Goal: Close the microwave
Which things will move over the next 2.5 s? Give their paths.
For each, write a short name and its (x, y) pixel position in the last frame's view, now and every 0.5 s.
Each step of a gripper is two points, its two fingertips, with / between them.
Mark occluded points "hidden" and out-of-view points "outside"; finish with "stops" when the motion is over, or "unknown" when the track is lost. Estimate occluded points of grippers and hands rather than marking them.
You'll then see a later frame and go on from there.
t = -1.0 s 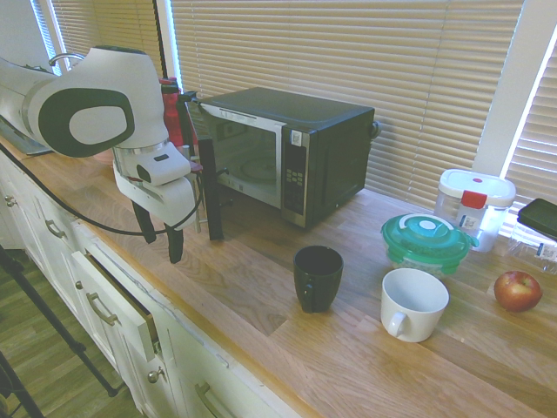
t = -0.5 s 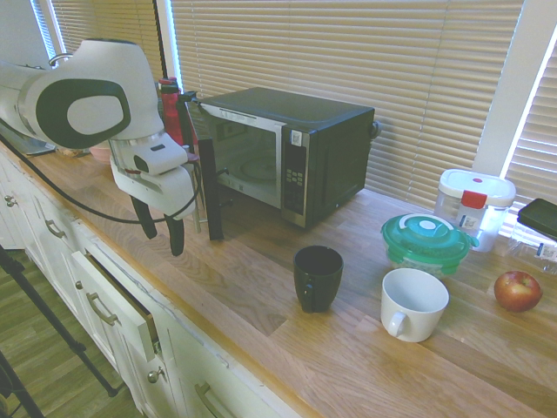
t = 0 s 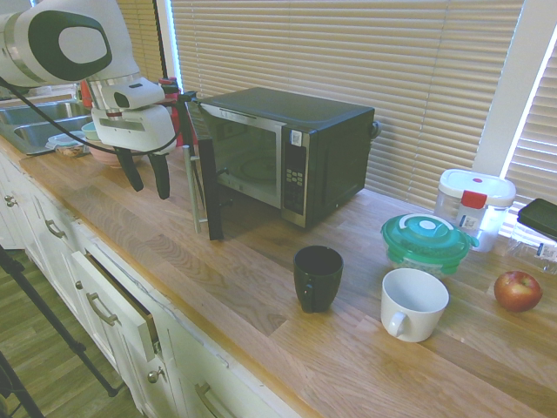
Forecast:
microwave door: (200, 167) (203, 167) (221, 162) (230, 159) stops
robot gripper: (139, 190)/(164, 198) (154, 169)/(180, 175) (195, 162)/(221, 166) (229, 154)/(254, 157) (238, 153)/(263, 157) (221, 145)/(247, 148)

